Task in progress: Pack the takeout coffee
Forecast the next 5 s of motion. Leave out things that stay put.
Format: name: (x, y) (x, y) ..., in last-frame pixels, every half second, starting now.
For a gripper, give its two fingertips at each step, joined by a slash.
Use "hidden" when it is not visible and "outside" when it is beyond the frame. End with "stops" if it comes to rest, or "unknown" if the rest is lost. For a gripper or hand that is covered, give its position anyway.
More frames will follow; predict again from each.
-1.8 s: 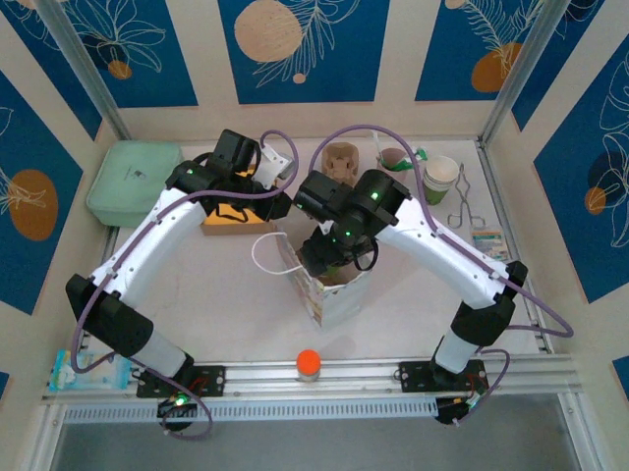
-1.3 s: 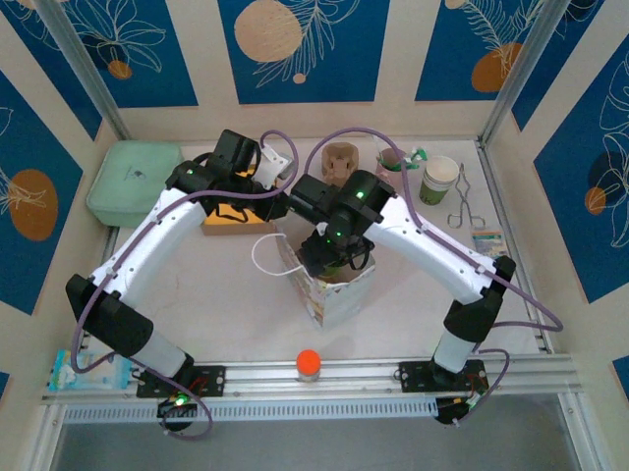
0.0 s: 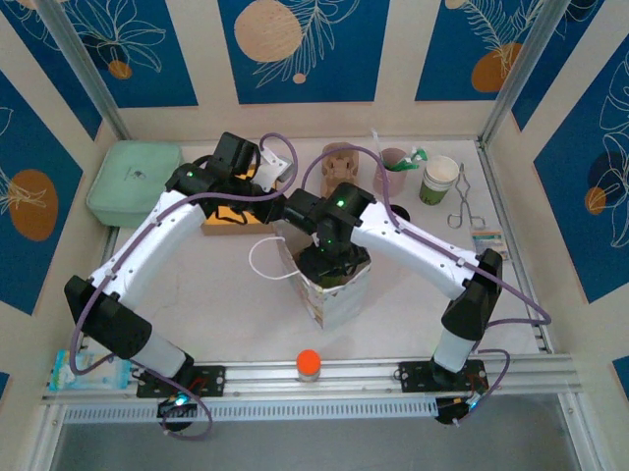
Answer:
robot's right gripper: (319, 277)/(349, 262) (318, 280)/(348, 266) (319, 285)/(349, 271) (322, 285)/(351, 271) (322, 283)/(351, 270) (322, 283)/(351, 270) (323, 282)/(352, 269) (322, 282)/(351, 269) (324, 285)/(353, 272) stops

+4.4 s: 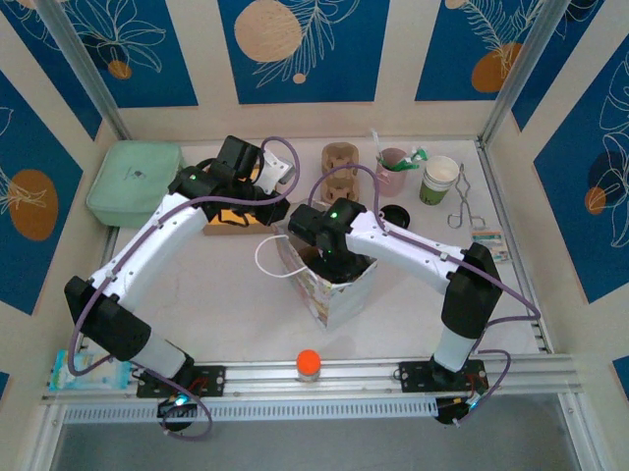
robot's right gripper: (326, 287)/(354, 274) (326, 288)/(355, 275) (325, 288)/(354, 275) (325, 288)/(353, 275) (325, 290)/(354, 277) (324, 291)/(353, 279) (325, 292)/(353, 280) (325, 295)/(354, 283) stops

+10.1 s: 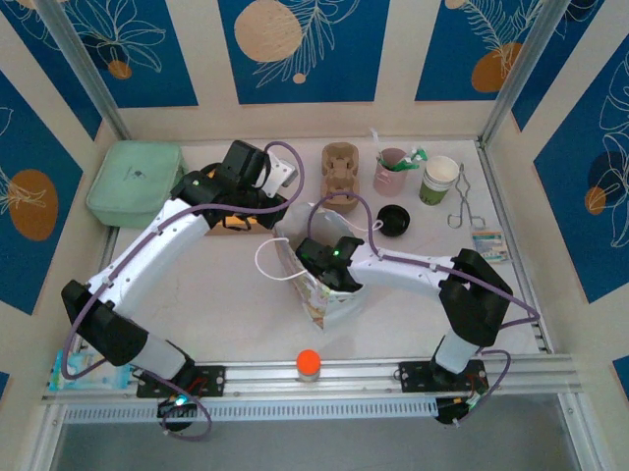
robot's left gripper: (281, 207)/(282, 208) (281, 207)/(282, 208) (281, 207)/(282, 208) (281, 207)/(282, 208) (281, 207)/(282, 208) (281, 207)/(282, 208) (281, 207)/(282, 208) (281, 207)/(282, 208) (280, 206)/(282, 207) (278, 204)/(281, 207) (271, 197)/(283, 205)

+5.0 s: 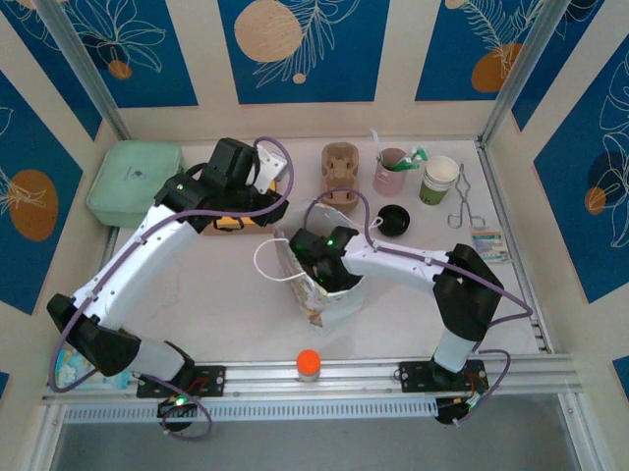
white patterned paper bag: (321, 267) (323, 271) (323, 272) (324, 272) (326, 272) (327, 271) (326, 270) (327, 270) (327, 270) (332, 268) (337, 266)
robot's left gripper: (271, 197)/(283, 205) (267, 194)/(284, 205) (263, 189)/(284, 202) (260, 187)/(283, 201) (259, 186)/(282, 200) (258, 186)/(282, 201) (257, 191)/(281, 205) (259, 213)/(282, 226) (266, 222)/(288, 233) (270, 220)/(293, 230) (271, 219)/(294, 229)
robot's right gripper: (314, 305)/(347, 290) (313, 296)/(347, 281) (310, 288)/(346, 272) (311, 281)/(348, 263) (315, 273)/(353, 255) (321, 258)/(360, 240) (342, 239)/(376, 227) (341, 242)/(363, 234) (350, 239)/(361, 235) (357, 235)/(361, 234) (370, 233)/(371, 233)

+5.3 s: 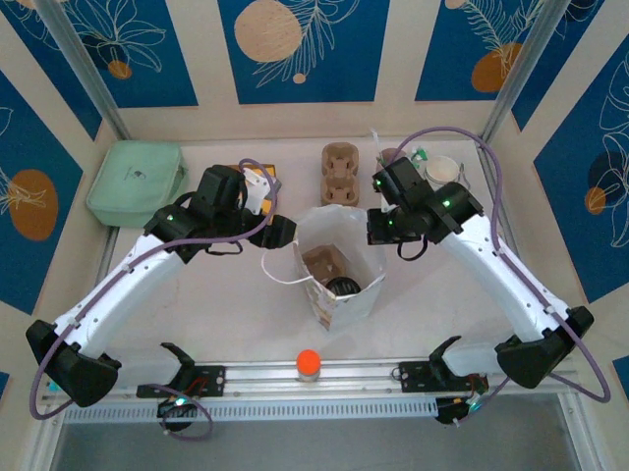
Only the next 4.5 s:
white patterned paper bag: (340, 265) (344, 262) (350, 255) (351, 249) (346, 249) stops
green coffee cup with black lid: (343, 289) (347, 286) (351, 278) (350, 272) (345, 271) stops
brown cardboard cup carrier: (333, 275) (337, 270) (346, 263) (349, 259) (343, 258) stops
robot's left gripper: (271, 219)/(294, 229) (271, 218)/(295, 229) (273, 216)/(296, 227) (277, 209)/(301, 219) (277, 209)/(301, 219) (273, 209)/(298, 219) (270, 206)/(296, 217) (268, 205)/(294, 216) (266, 205)/(292, 216) (264, 200)/(291, 211)
robot's right gripper: (377, 231)/(378, 231) (386, 228)/(387, 228) (390, 228)/(391, 228) (382, 227)/(383, 227) (372, 224)/(373, 224) (369, 223)/(373, 223) (361, 218)/(383, 221) (356, 216)/(385, 218) (354, 213)/(385, 214) (356, 207)/(390, 207)

